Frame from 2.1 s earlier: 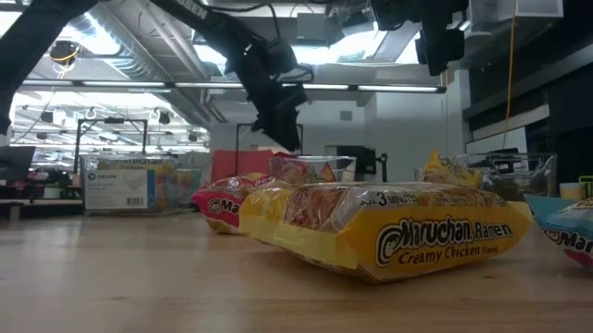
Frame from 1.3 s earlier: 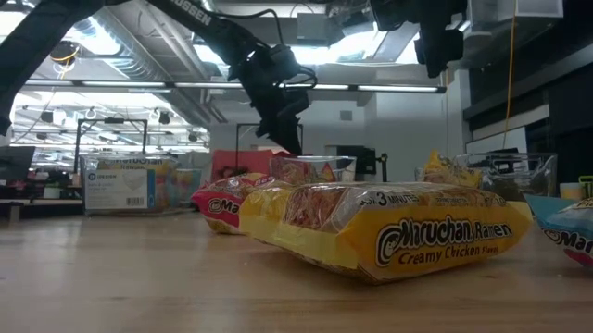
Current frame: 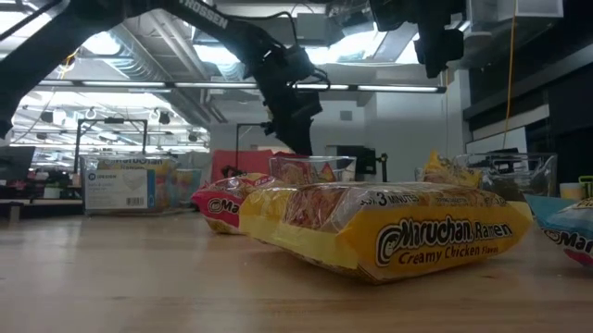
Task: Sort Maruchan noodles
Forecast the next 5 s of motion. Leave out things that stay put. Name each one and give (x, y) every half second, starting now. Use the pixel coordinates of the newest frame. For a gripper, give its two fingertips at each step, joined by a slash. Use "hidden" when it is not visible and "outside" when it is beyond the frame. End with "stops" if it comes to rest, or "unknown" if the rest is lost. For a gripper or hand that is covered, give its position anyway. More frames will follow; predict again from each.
red ramen packet: (305, 183) (306, 176) (306, 169) (312, 149) (322, 134) (328, 136) (332, 143) (331, 153) (329, 164) (326, 174) (322, 183)
robot's left gripper: (303, 156)/(308, 155) (293, 165)/(298, 165) (303, 159)/(303, 159) (324, 107)/(324, 107) (326, 105)/(326, 105) (334, 105)/(334, 105) (335, 113)/(335, 113) (332, 127)/(332, 127) (325, 134)/(328, 135) (311, 140)/(315, 141) (280, 120)/(284, 122)

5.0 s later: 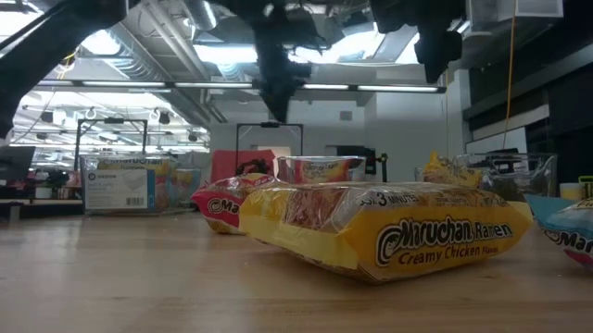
yellow ramen packet: hidden hidden hidden hidden hidden hidden hidden hidden hidden (497, 145) (431, 67)
robot's left gripper: (280, 120)/(284, 122) (245, 49)/(248, 41) (129, 41)/(127, 29) (72, 65)/(64, 48) (51, 58)/(38, 39) (56, 60)/(44, 42) (57, 60)/(45, 41) (63, 62)/(51, 44) (71, 65)/(62, 48) (78, 66)/(67, 51) (83, 68)/(73, 54)
robot's right gripper: (425, 61)/(429, 83) (494, 58)/(494, 79) outside outside outside outside outside outside outside (449, 113)/(449, 113) (421, 26)/(421, 26)

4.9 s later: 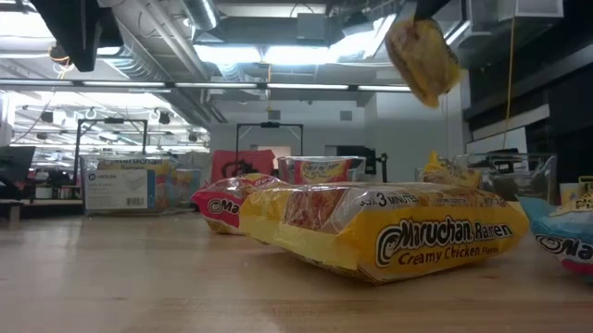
yellow ramen packet: (423, 60) (460, 93) (476, 128) (487, 164) (479, 169) (473, 174) (460, 184) stops
robot's left gripper: (83, 68)/(73, 54) (83, 68)/(73, 54) (84, 68)/(74, 54) (86, 66)/(77, 51) (84, 66)/(76, 51) (84, 66)/(76, 51) (84, 66)/(76, 50) (85, 66)/(78, 51) (86, 66)/(79, 51) outside outside
robot's right gripper: (416, 27)/(416, 27) (445, 63)/(445, 63) (452, 112)/(452, 112) (473, 137)/(473, 137) (460, 139)/(462, 138) (455, 143)/(465, 137) (419, 142)/(435, 140) (387, 89)/(396, 110) (426, 75)/(436, 110) (496, 34)/(505, 85) outside

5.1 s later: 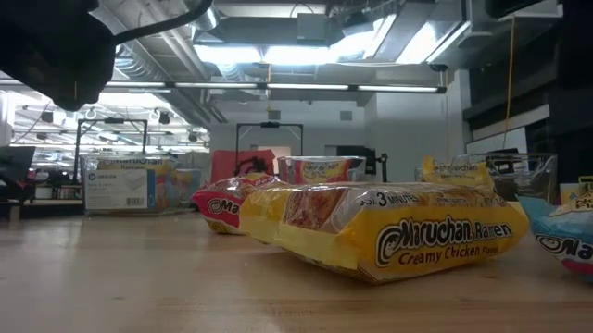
yellow ramen packet: hidden hidden (174, 9) hidden hidden hidden hidden (388, 59) (432, 89) (465, 123) (472, 146)
robot's right gripper: outside outside outside outside/(376, 0) outside outside outside outside (453, 66)/(453, 66) (475, 95)/(475, 95) (473, 126)/(473, 126)

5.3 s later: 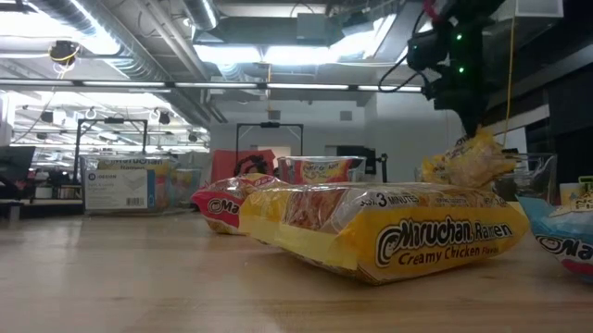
yellow ramen packet: (475, 160) (471, 161) (471, 186) (472, 192) (472, 192) (472, 192) (475, 196) (475, 197) (483, 190) (482, 172) (476, 172)
robot's right gripper: (469, 138)/(469, 138) (462, 138)/(462, 138) (463, 136)/(469, 131) (402, 98)/(410, 112) (457, 141)/(468, 143) (473, 184)/(488, 184) (467, 201)/(484, 201) (468, 199)/(469, 199) (471, 180)/(471, 180) (473, 146)/(473, 146) (468, 152)/(468, 152)

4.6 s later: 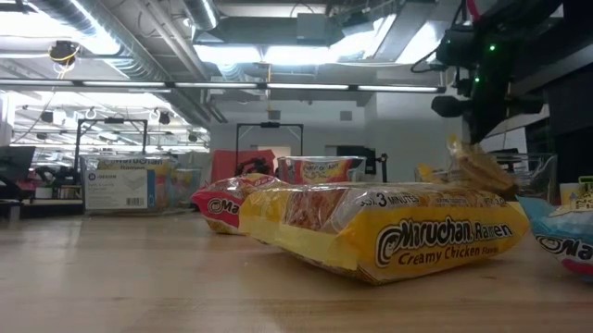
yellow ramen packet: (482, 167) (476, 173) (479, 181) (480, 186) (482, 193) stops
red ramen packet: (245, 203) (245, 203) (245, 203) (245, 203) (245, 203) (245, 203) (245, 203) (245, 203) (245, 203) (245, 203) (262, 194)
robot's left gripper: outside outside outside outside outside outside outside outside (202, 149)/(212, 145) (205, 174)/(220, 168) (220, 225)/(233, 220)
robot's right gripper: (472, 146)/(472, 146) (468, 153)/(468, 153) (469, 165)/(469, 165) (467, 166)/(467, 166) (461, 166)/(471, 166) (389, 129)/(396, 136) (397, 78)/(403, 95) outside/(416, 3) outside outside outside

